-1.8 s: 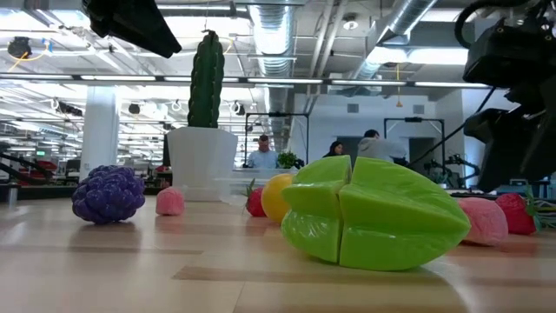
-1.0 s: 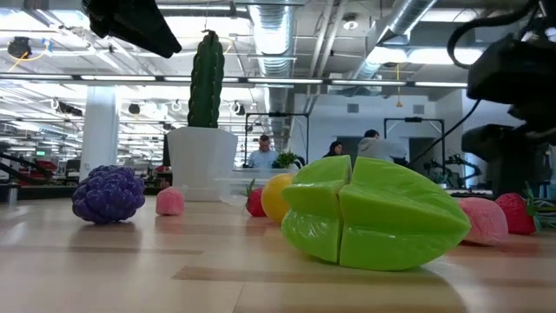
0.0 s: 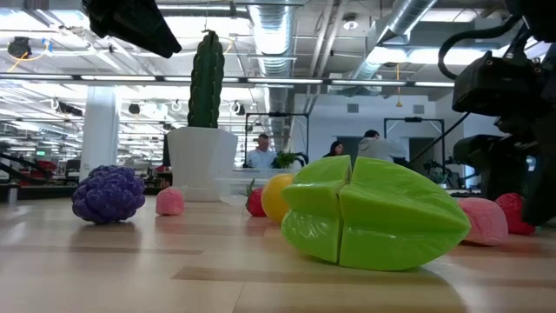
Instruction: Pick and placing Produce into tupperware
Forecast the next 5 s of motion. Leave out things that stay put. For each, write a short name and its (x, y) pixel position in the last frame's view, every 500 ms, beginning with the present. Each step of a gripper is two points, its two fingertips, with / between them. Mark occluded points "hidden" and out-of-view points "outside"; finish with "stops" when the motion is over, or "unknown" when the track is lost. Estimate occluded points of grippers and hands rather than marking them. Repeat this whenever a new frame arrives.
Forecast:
red toy strawberry: (516, 214) (512, 213) (510, 213) (507, 213) (500, 210) (479, 195) (416, 129) (366, 84) (350, 82) (325, 90) (287, 129)
robot's right gripper: (530, 226)/(485, 228) (523, 227)/(489, 228) (519, 225)/(489, 228) (514, 223)/(487, 226) (504, 217)/(480, 222) (480, 200)/(463, 208) (405, 112)/(399, 129) (355, 71)/(355, 87) (343, 69)/(345, 84) (311, 80)/(315, 92) (270, 122)/(276, 132)

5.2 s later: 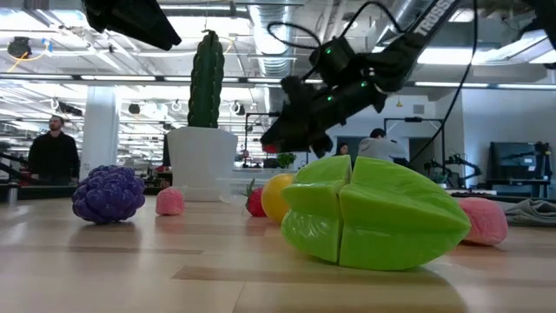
red toy strawberry: (272, 145) (264, 157) (259, 190) stops
robot's left gripper: (172, 48)/(179, 43) (171, 48)/(178, 43) (171, 48)/(178, 43) (171, 48)/(178, 44) (170, 50)/(176, 46) (148, 112)/(146, 105) (84, 123)/(61, 103) (25, 95)/outside outside outside outside
robot's right gripper: (262, 140)/(269, 150) (254, 150)/(262, 160) (256, 153)/(266, 165) (272, 93)/(276, 110) (305, 72)/(304, 91) (345, 88)/(341, 108) (400, 65)/(397, 88) (426, 68)/(423, 90) stops

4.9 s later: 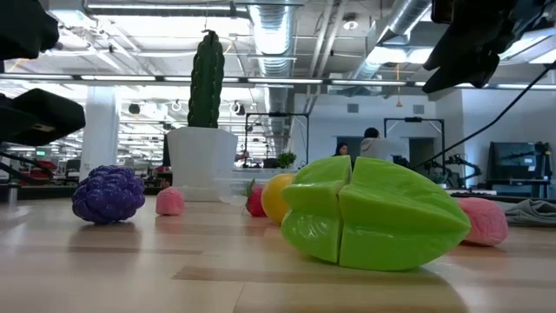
purple toy eggplant: hidden (2, 202) (6, 201) (12, 193) (35, 150) (132, 98) (199, 97) (265, 95) (286, 105) (268, 134) (262, 147)
robot's left gripper: outside outside (8, 196)/outside (5, 192)/outside (38, 157)/outside (136, 113)/(112, 103) (218, 96)/(211, 91) (265, 98)/(267, 98) (276, 107)/(280, 107) (260, 136)/(263, 137) (246, 155)/(249, 156)
robot's right gripper: (426, 68)/(426, 91) (424, 69)/(424, 91) (424, 69)/(424, 91) (424, 69)/(424, 91) (424, 69)/(424, 91) (427, 67)/(425, 89) (444, 55)/(436, 80) (455, 48)/(443, 75) (447, 50)/(438, 74) stops

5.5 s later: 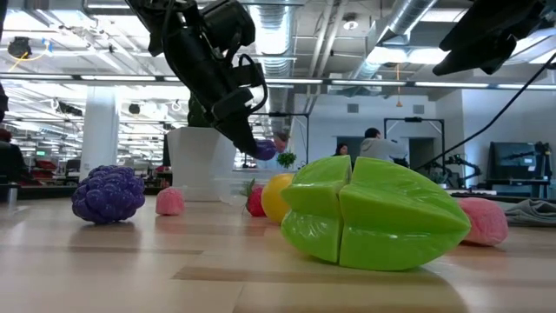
purple toy eggplant: (262, 150) (262, 150) (262, 150) (261, 152) (252, 174) (245, 192) stops
robot's left gripper: (252, 151)/(255, 152) (252, 151)/(255, 152) (252, 151)/(255, 153) (251, 153)/(254, 154) (250, 155)/(254, 155) (248, 157)/(252, 154) (217, 123)/(213, 115) (185, 130)/(174, 121) (182, 167)/(168, 160) (185, 183)/(171, 177) (179, 204)/(164, 200)
robot's right gripper: (443, 48)/(436, 73) (441, 46)/(435, 71) (441, 46)/(435, 71) (441, 46)/(435, 72) (441, 46)/(435, 71) (440, 46)/(434, 71) (435, 50)/(430, 73) (430, 53)/(427, 75) stops

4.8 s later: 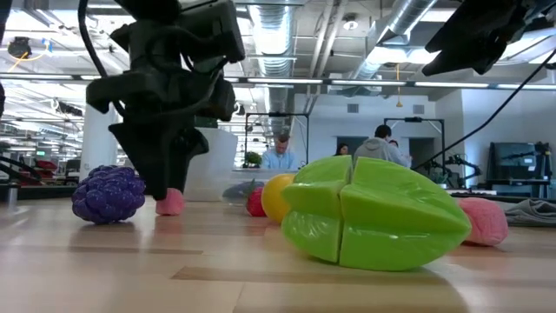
small pink toy fruit: (170, 202) (170, 202) (171, 201) (174, 200) (187, 191) (238, 150) (263, 134) (265, 136) (265, 139) (264, 142) hidden
robot's left gripper: (177, 203)/(162, 199) (181, 204)/(167, 201) (179, 203)/(169, 201) (179, 203)/(171, 202) (191, 194)/(186, 193) (254, 144)/(252, 141) (269, 131)/(268, 129) (268, 136)/(269, 135) (263, 142)/(265, 142) (268, 155)/(270, 156) (272, 161)/(274, 162)

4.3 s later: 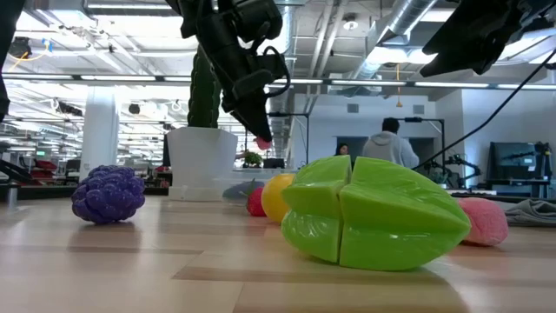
robot's left gripper: (266, 142)/(268, 142) (272, 161)/(275, 162) (271, 161)/(274, 162) (269, 160)/(275, 162) (281, 112)/(283, 107) (248, 63)/(245, 55) (215, 52)/(207, 43) (180, 12)/outside outside outside outside
robot's right gripper: (425, 53)/(423, 75) (425, 53)/(424, 75) (425, 53)/(424, 75) (425, 53)/(424, 75) (460, 60)/(447, 87) (493, 70)/(463, 100) (523, 128)/(475, 152) (520, 173)/(467, 191) (513, 222)/(462, 224) (481, 219)/(441, 221) (492, 240)/(441, 238)

